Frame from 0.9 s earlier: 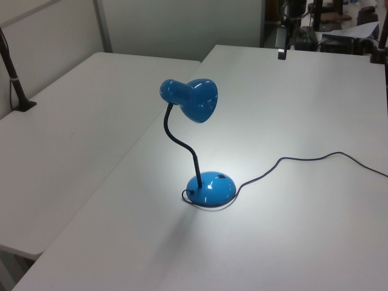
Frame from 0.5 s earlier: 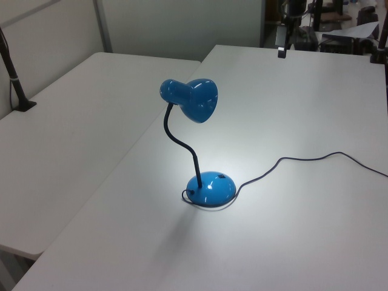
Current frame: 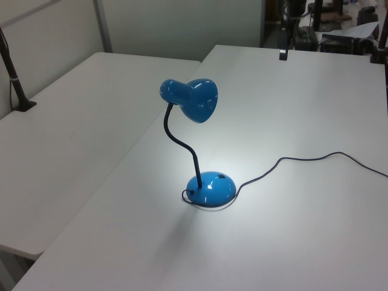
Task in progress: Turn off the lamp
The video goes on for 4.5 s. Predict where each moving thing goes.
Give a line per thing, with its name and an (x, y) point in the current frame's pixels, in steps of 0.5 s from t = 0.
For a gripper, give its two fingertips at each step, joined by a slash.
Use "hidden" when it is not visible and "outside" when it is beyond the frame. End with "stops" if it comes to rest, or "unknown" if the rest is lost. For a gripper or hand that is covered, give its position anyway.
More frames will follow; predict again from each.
gripper: (290, 49)/(284, 60) (288, 59)/(288, 59) (267, 91)/(267, 91) (239, 135)/(239, 135) (226, 164)/(226, 165) (224, 174)/(224, 174) (225, 177)/(225, 177) (241, 180)/(241, 180) (270, 113)/(270, 113) (289, 58)/(288, 62)

